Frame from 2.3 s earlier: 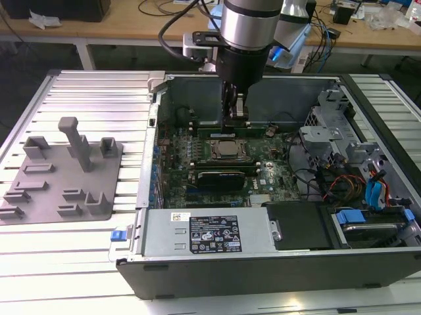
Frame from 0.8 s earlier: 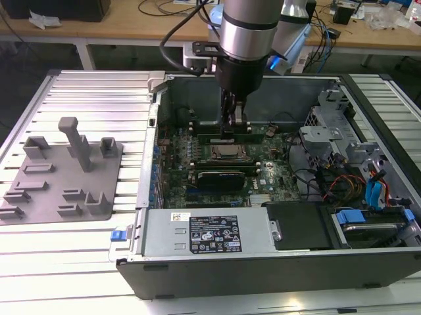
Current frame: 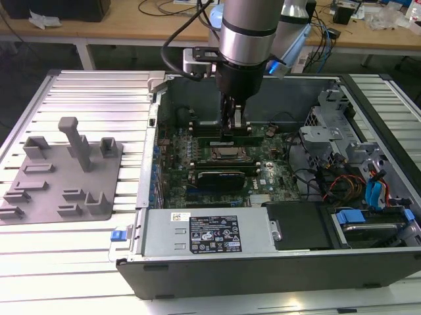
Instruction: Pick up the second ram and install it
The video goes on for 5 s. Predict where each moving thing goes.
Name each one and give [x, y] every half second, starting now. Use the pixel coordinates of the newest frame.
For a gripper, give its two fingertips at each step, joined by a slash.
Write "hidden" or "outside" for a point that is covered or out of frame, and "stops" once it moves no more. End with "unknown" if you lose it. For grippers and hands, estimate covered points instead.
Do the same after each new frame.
green RAM stick: [230, 142] [230, 143] [230, 144] [229, 146] [229, 147] [229, 149] [228, 151] [228, 152] [227, 154] stops
gripper: [223, 148]/[223, 148] [223, 149]/[223, 149] [223, 150]/[223, 150] [222, 151]/[222, 151] [222, 153]/[222, 153] [222, 155]/[222, 155] [221, 156]/[221, 156] [220, 158]/[220, 158] [220, 160]/[220, 160] stops

